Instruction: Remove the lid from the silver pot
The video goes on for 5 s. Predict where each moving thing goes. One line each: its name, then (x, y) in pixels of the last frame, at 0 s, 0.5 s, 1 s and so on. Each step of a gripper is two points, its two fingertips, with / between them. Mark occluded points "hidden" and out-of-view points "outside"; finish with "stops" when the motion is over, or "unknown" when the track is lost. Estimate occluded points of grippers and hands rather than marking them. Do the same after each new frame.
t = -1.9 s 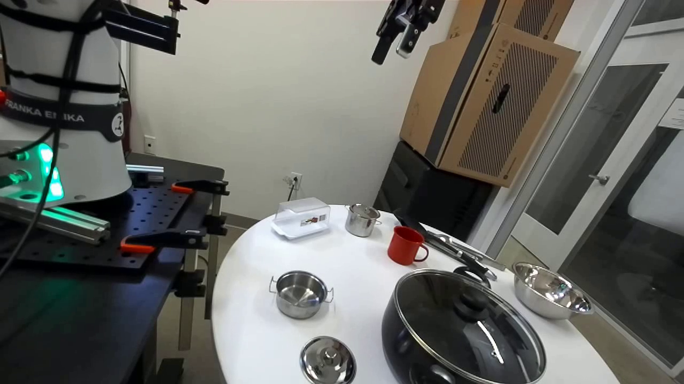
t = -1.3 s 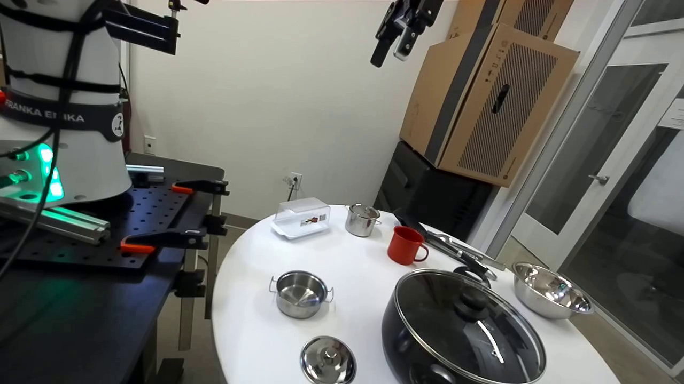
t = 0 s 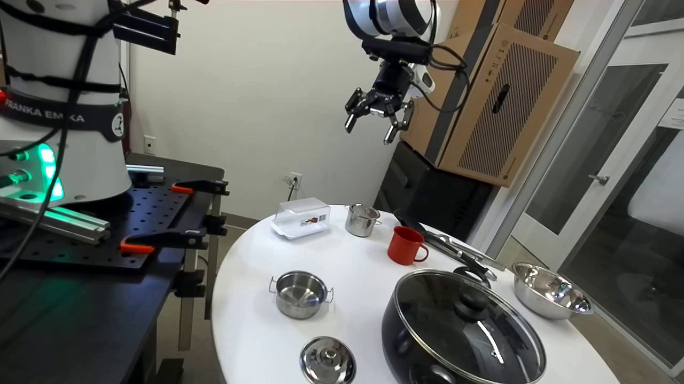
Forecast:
gripper: (387, 144)/(351, 134) (385, 152)/(350, 142) (394, 166)/(362, 163) (396, 177)/(367, 174) (398, 181)/(369, 178) (383, 197)/(355, 189) (382, 205)/(355, 197) (381, 207)/(355, 200) (383, 211)/(357, 204) (377, 213)/(362, 209) (371, 211)/(370, 211)

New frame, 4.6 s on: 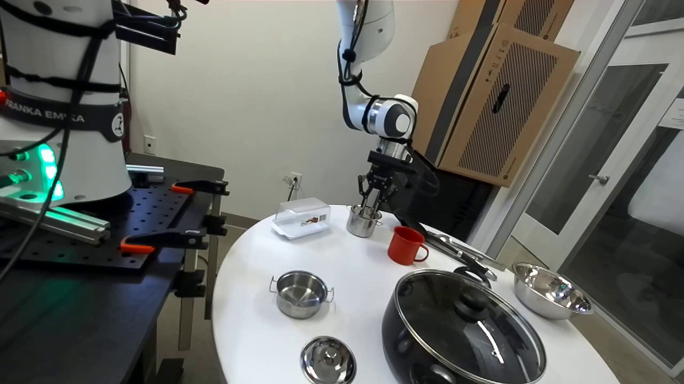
small silver lid: (366, 212) (368, 212) (373, 206) (363, 215) (352, 224) (341, 234) (339, 243) (345, 245) stops
gripper: (376, 213)/(365, 209) (371, 211)/(370, 211) (375, 205)/(375, 205) (374, 204)/(373, 204) (357, 224)/(356, 224) (340, 232)/(340, 232) (342, 241)/(341, 241) (349, 242)/(348, 242) (352, 249)/(346, 245) (363, 249)/(345, 239) (375, 230)/(352, 220)

